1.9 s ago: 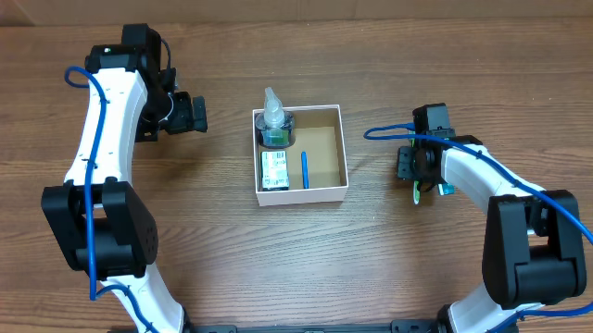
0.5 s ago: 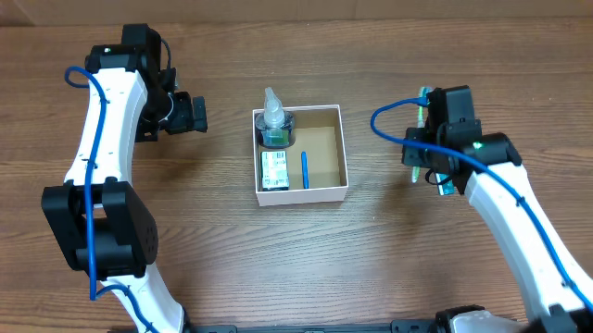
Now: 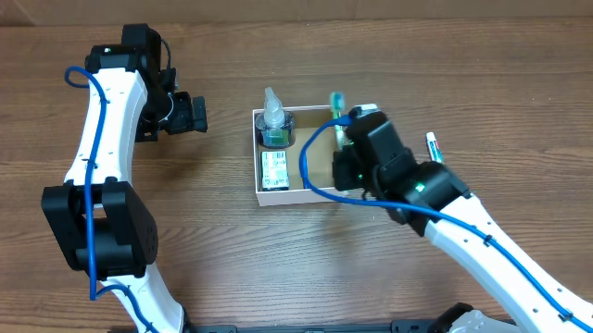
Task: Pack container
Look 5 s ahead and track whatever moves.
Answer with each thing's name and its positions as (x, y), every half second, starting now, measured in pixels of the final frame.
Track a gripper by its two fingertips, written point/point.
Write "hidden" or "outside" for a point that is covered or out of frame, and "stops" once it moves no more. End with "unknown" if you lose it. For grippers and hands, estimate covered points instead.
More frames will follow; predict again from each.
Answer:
green toothbrush: (341, 141) (310, 146) (307, 152) (300, 158) stops
robot's right gripper: (337, 155)/(338, 155) (311, 162)/(313, 162) (306, 159)/(311, 159) (306, 155)/(320, 153) (365, 146)/(399, 147) (460, 134)/(499, 159) (436, 150)/(474, 171) (416, 161)/(451, 178) (416, 158)/(452, 171) (415, 164)/(450, 179) (418, 164)/(454, 179)

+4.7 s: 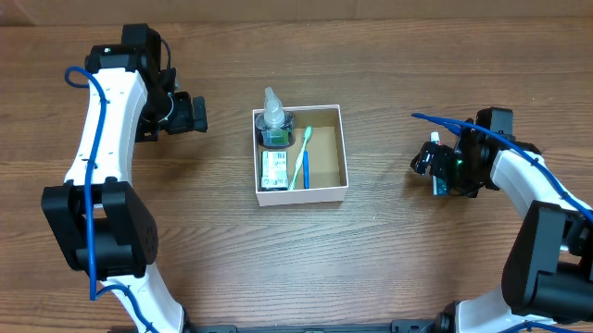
teal toothpaste tube: (437, 164) (437, 164) (437, 164) (437, 163) (435, 164) (393, 153) (344, 149) (317, 152) (317, 157) stops
robot's right gripper: (413, 165)/(447, 181) (423, 157)/(460, 171) (414, 150)/(454, 157) (431, 155)/(442, 157) (435, 157)/(439, 158) (413, 129)/(417, 130) (338, 138)/(342, 138) (312, 141)/(317, 140) (314, 134)/(319, 134) (305, 137)/(333, 134) (380, 118)/(429, 126)

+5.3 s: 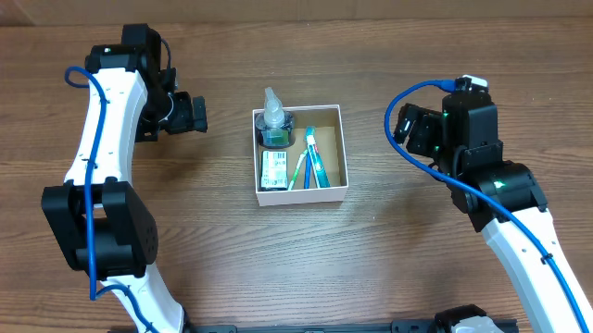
robot's right gripper: (403, 112)/(452, 124) (403, 113)/(452, 125) (403, 113)/(452, 125) (403, 113)/(452, 125) (470, 74)/(524, 85) (521, 192)/(569, 181) (450, 180)/(498, 172) (410, 188)/(460, 178) (402, 197)/(450, 186) stops

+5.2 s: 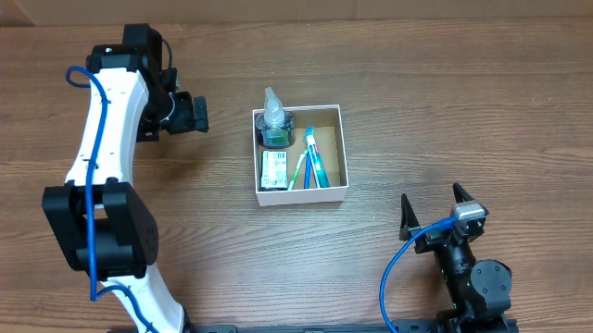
robot's left gripper: (162, 137)/(207, 128) (129, 117)/(193, 115) (62, 221)/(147, 228) outside (98, 327)/(169, 330) (90, 239)/(166, 243) (157, 184)/(214, 198) (164, 189)/(216, 199) (155, 194)/(207, 199) stops

